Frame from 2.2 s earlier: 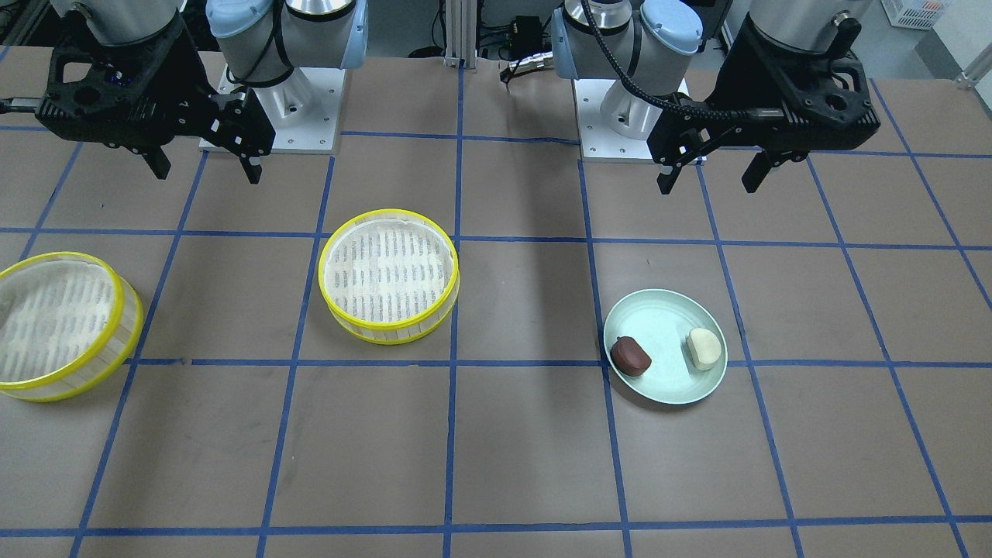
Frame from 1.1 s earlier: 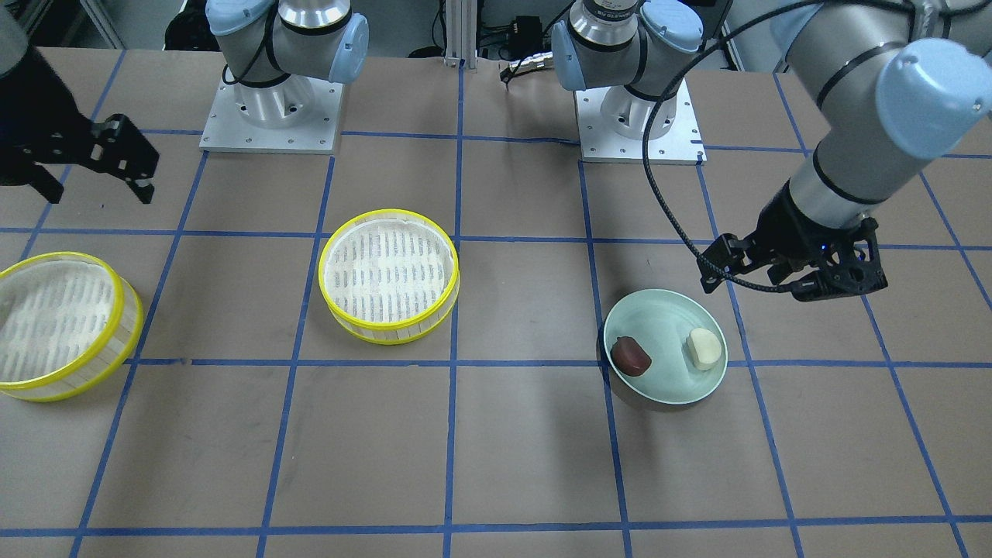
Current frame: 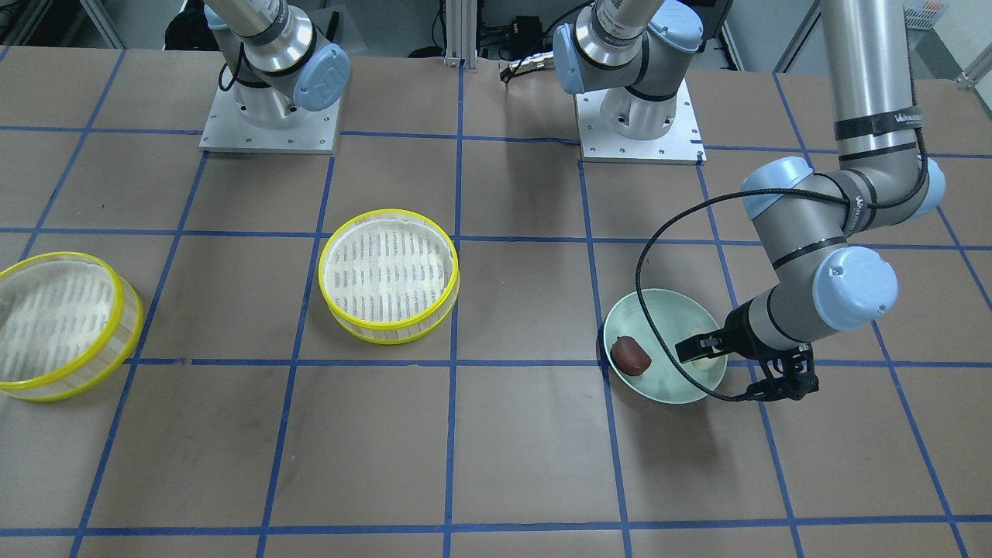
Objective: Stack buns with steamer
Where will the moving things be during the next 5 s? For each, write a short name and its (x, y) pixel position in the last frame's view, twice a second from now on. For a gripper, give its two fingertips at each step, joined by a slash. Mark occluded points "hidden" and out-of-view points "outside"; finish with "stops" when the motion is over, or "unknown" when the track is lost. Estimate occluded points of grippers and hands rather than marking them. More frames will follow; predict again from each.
yellow-rimmed steamer tier: (59, 325) (59, 325) (57, 325) (50, 323) (59, 308) (82, 285) (121, 263) (160, 242) (190, 236) (217, 237) (244, 238)
white bun: (704, 347) (699, 343) (696, 341) (697, 342) (706, 346) (716, 350) hidden hidden hidden hidden (412, 298)
brown bun: (631, 355) (628, 344) (626, 332) (625, 318) stops
robot's left gripper: (727, 353)/(679, 363) (717, 358)/(674, 367) (706, 364)/(681, 370) (698, 368)/(690, 370) (718, 378)/(709, 380) (714, 374)/(706, 376) (607, 353)/(599, 355) (493, 315)/(484, 317) (433, 290)/(424, 292) (434, 278)/(392, 290) (485, 285)/(427, 300)
robot's right gripper: outside outside outside outside outside outside (51, 246)/(43, 246) (82, 227)/(75, 227) (88, 224)/(81, 224) (90, 224)/(83, 224) (143, 229)/(136, 229)

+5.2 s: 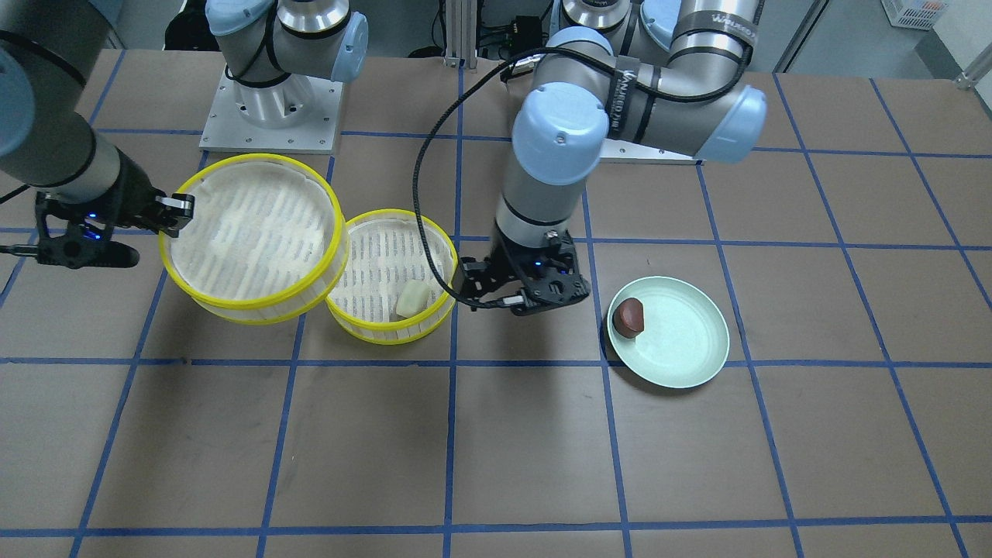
yellow-rimmed steamer tier: (254, 239) (306, 244) (359, 250) (386, 254) stops
brown bun: (629, 318) (629, 318) (629, 318) (629, 319) (629, 320) (629, 321) (630, 321) (638, 319) (588, 298) (466, 253) (420, 257)
robot's left gripper: (529, 295)/(470, 309) (667, 318)/(612, 330) (687, 326)/(640, 334) (669, 326)/(625, 334) (653, 322)/(610, 329) (642, 326)/(614, 329) (632, 330)/(628, 330) (651, 336)/(648, 336) (604, 293)/(601, 294) (462, 241)/(459, 242) (403, 250)/(398, 252)
robot's right gripper: (174, 230)/(167, 230) (261, 243)/(255, 243) (308, 253)/(302, 253) (314, 254)/(308, 254) (316, 258)/(311, 259) (319, 261)/(307, 262) (328, 249)/(266, 253) (304, 178)/(221, 182) (295, 153)/(208, 158) (239, 161)/(150, 159) (244, 159)/(157, 157)

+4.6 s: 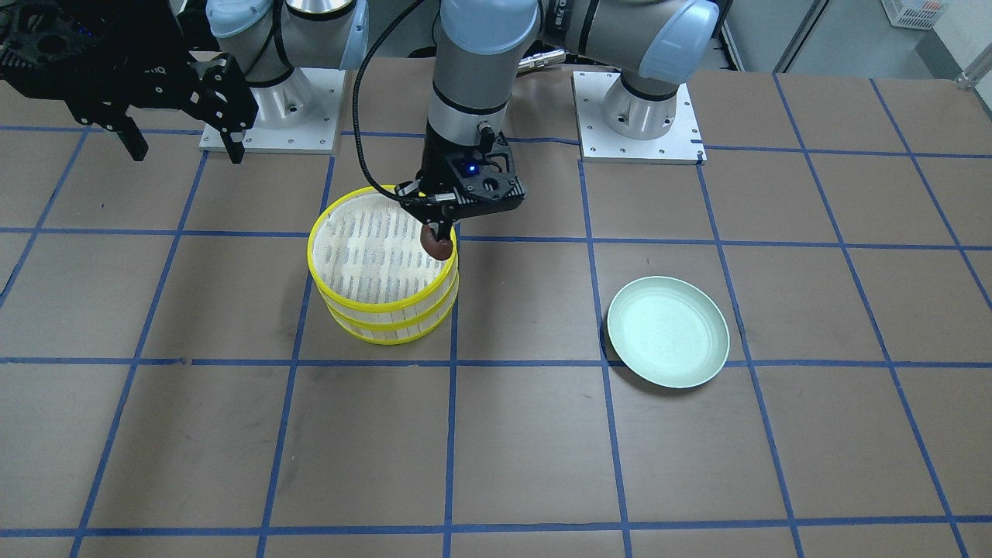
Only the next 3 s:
brown bun: (437, 242) (415, 262) (394, 282) stops
robot's left gripper: (442, 240)/(439, 240) (403, 251)/(386, 254) (425, 242)/(370, 251) (527, 261)/(460, 264) (660, 227)/(589, 228) (709, 190)/(635, 195) (702, 191)/(628, 196)

